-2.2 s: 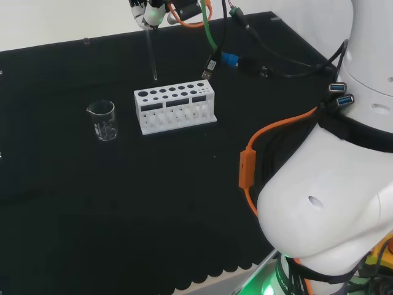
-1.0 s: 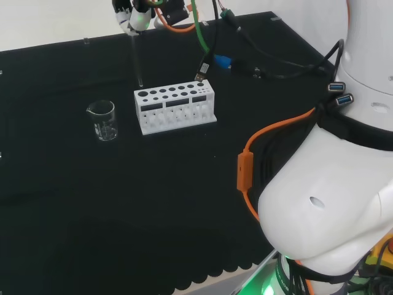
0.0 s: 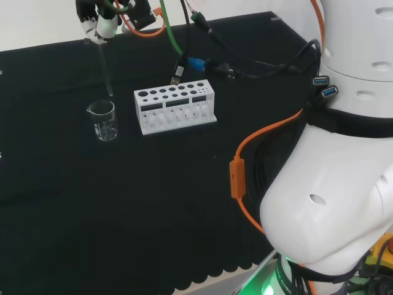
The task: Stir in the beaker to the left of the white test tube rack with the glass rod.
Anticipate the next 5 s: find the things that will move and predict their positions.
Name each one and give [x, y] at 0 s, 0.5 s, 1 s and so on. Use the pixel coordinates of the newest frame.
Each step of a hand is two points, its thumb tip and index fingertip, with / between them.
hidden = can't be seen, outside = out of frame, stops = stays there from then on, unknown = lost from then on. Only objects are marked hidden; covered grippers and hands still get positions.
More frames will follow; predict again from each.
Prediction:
glass rod: [104, 65] [102, 75] [99, 85] [98, 94] [96, 100] [97, 100] [103, 98] [109, 96] [105, 101] [100, 105] [100, 101]
five-fingered robot hand: [106, 40]/[100, 42] [103, 50]/[97, 52] [100, 60]/[94, 62] [100, 69]/[94, 72] [98, 74]/[92, 77] [100, 74]/[94, 77] [108, 72]/[101, 75] [115, 70]/[108, 73] [111, 75]/[104, 78] [104, 80]/[98, 83] [104, 76]/[97, 79]

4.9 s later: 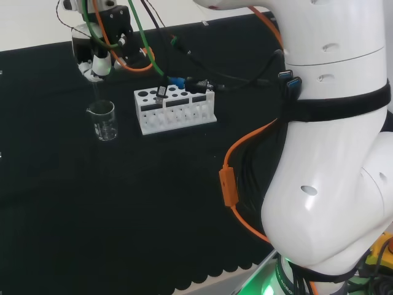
glass rod: [98, 102] [107, 98] [110, 100] [103, 102] [99, 101] [98, 99] [98, 100] [97, 102] [96, 103] [93, 102] [92, 101]
five-fingered robot hand: [101, 77]/[95, 80] [112, 72]/[106, 75] [114, 75]/[107, 78] [107, 77]/[100, 80] [102, 75]/[95, 78] [101, 73]/[95, 76] [101, 74]/[95, 77] [101, 76]/[95, 79] [100, 78]/[94, 81] [96, 77]/[90, 80] [94, 76]/[88, 79]

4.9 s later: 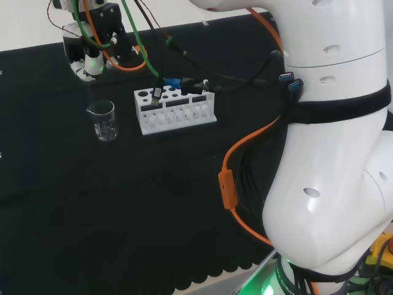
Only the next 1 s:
five-fingered robot hand: [93, 76]/[87, 79] [99, 76]/[93, 79] [101, 78]/[95, 81]

